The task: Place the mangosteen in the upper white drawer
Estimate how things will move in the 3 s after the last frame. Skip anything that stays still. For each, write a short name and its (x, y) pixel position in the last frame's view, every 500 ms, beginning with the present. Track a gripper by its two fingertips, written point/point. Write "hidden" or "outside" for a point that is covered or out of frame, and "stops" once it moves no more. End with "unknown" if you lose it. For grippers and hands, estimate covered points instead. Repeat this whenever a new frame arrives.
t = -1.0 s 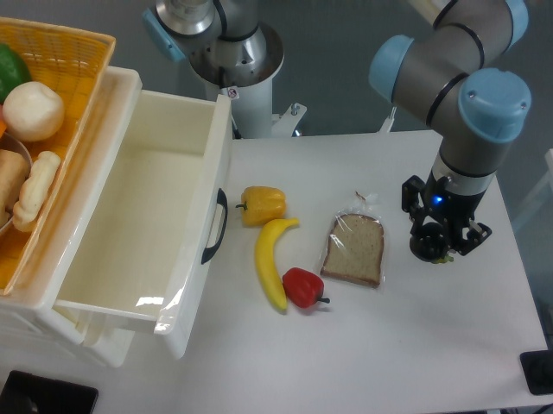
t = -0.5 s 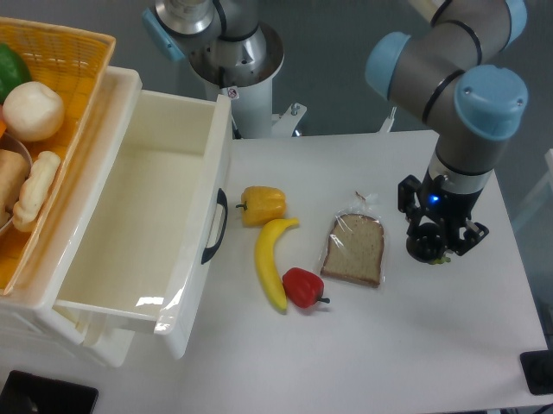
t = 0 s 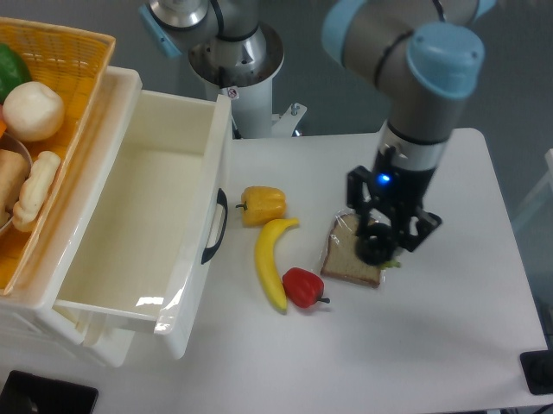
dark mangosteen: (376, 246) (276, 228) (194, 197) (162, 195) (143, 199) (132, 193) (133, 159)
gripper: (378, 252)/(371, 247) (273, 235)/(266, 230) (180, 190)/(174, 184) (155, 192)/(152, 185) (149, 205)/(144, 187) (143, 213)/(131, 168) (176, 215)/(152, 171)

